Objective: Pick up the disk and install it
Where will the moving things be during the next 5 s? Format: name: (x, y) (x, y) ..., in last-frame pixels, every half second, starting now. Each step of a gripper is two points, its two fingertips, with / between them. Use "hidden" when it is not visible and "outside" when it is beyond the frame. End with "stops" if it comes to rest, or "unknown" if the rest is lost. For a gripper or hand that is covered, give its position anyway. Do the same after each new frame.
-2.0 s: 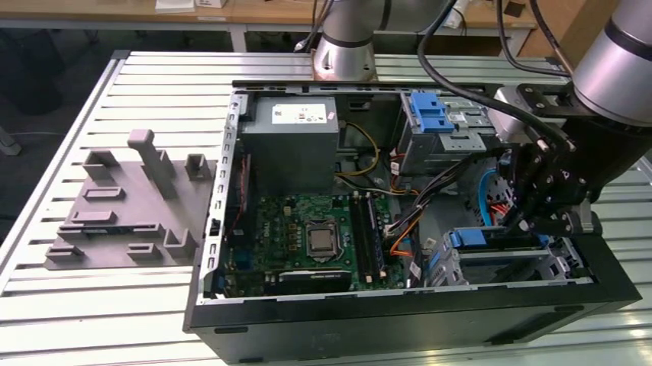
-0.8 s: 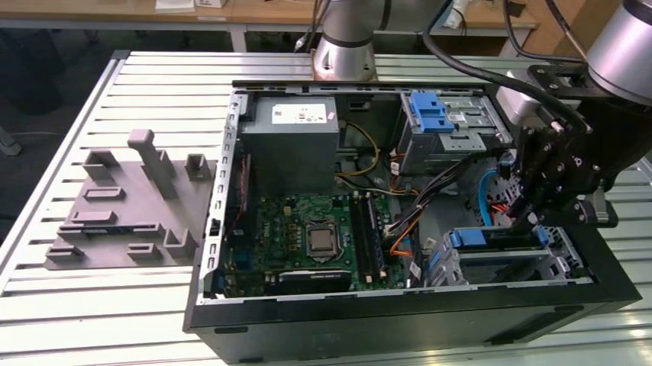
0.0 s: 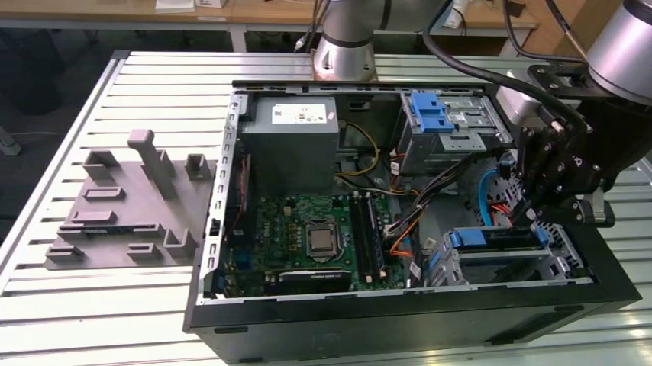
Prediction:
black robot gripper: (515, 225)/(512, 219) (515, 225)/(512, 219) (515, 225)/(512, 219) (512, 225)/(509, 219) (507, 226)/(504, 220) (506, 220)/(503, 214) (505, 215)/(501, 209) (503, 210)/(500, 204) (502, 204)/(499, 198) (501, 199)/(498, 193) (501, 194)/(498, 188)

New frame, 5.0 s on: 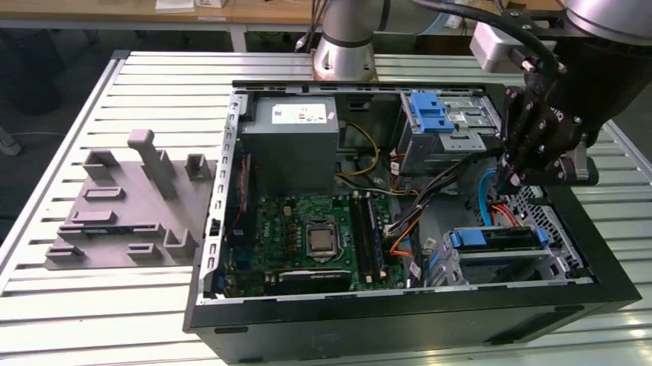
black robot gripper: (501, 194)/(498, 188) (501, 186)/(498, 180) (501, 178)/(498, 172) (500, 174)/(497, 168) (500, 172)/(494, 163) (501, 172)/(491, 158) (500, 173)/(490, 158) (497, 176)/(488, 160) (495, 180)/(486, 165) (493, 184)/(485, 170) (490, 187)/(483, 176)

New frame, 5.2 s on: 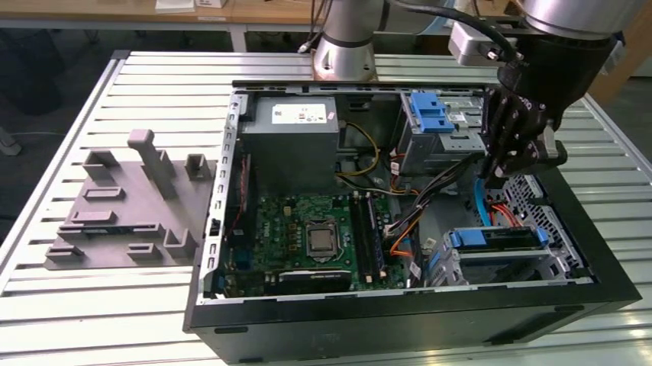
black robot gripper: (489, 188)/(483, 178) (488, 191)/(483, 183) (488, 194)/(484, 187) (488, 197)/(484, 190) (489, 200)/(484, 192) (489, 202)/(485, 195) (489, 203)/(485, 196) (488, 203)/(484, 196) (489, 207)/(485, 199) (491, 211)/(486, 204) (492, 215)/(488, 208)

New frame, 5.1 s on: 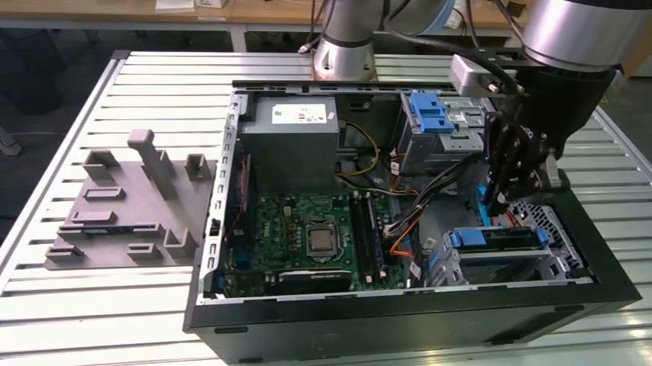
black robot gripper: (492, 216)/(488, 208) (493, 220)/(489, 213) (495, 225)/(491, 218) (496, 228)/(492, 221) (497, 230)/(493, 223) stops

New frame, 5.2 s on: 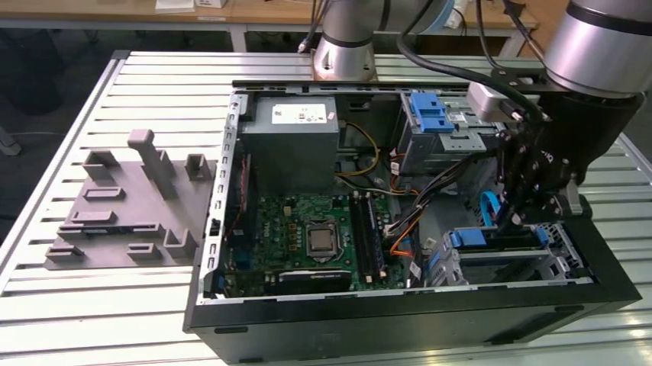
black robot gripper: (501, 233)/(497, 226) (501, 234)/(497, 227) (501, 236)/(497, 229) (501, 238)/(497, 231) (501, 238)/(497, 231) (504, 238)/(498, 226) (509, 238)/(500, 219) (514, 239)/(502, 211) (513, 236)/(503, 211) (512, 233)/(504, 214) (510, 230)/(504, 217)

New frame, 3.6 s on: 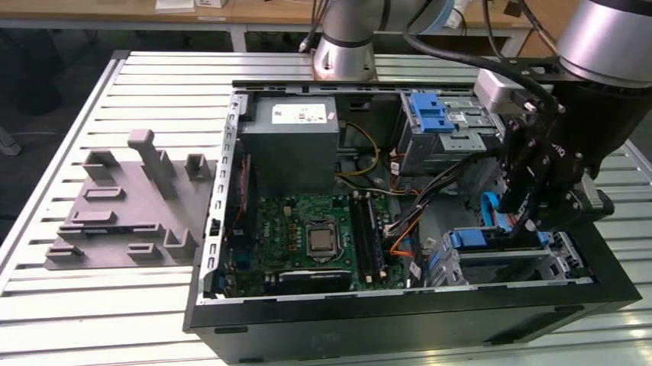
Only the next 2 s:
black robot gripper: (514, 239)/(502, 209) (513, 236)/(503, 212) (511, 233)/(504, 215) (510, 230)/(505, 217) (508, 227)/(505, 220)

